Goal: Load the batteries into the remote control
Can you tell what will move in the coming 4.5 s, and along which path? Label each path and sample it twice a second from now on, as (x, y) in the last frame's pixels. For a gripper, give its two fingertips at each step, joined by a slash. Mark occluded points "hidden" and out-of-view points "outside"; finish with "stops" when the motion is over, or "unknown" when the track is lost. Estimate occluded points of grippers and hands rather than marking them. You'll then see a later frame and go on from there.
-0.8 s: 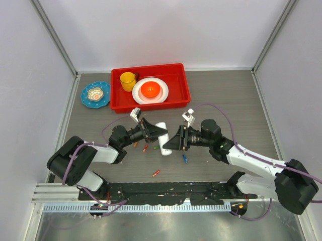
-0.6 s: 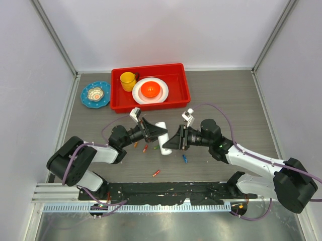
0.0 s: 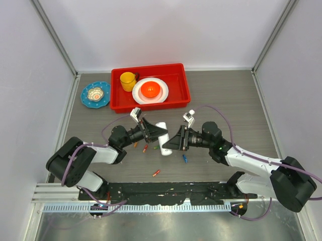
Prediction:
white remote control: (164, 139) (164, 139) (163, 138) (170, 131) (189, 114) (209, 111) hidden (220, 112) stops
robot's left gripper: (167, 132)/(167, 130) (167, 132)/(167, 130) (167, 132)/(167, 130) (166, 132)/(165, 125) (144, 122)/(146, 117) (135, 136)/(144, 132) (135, 139)/(144, 135) (136, 141)/(145, 137) (134, 142)/(144, 137) (122, 140)/(137, 133)
robot's right gripper: (163, 146)/(165, 147) (162, 145)/(165, 146) (161, 145)/(163, 146) (163, 149)/(164, 149) (198, 114)/(203, 114) (220, 110)/(224, 109) (222, 118)/(226, 116) (218, 119)/(228, 116) (207, 114)/(220, 113) (194, 132)/(207, 132)

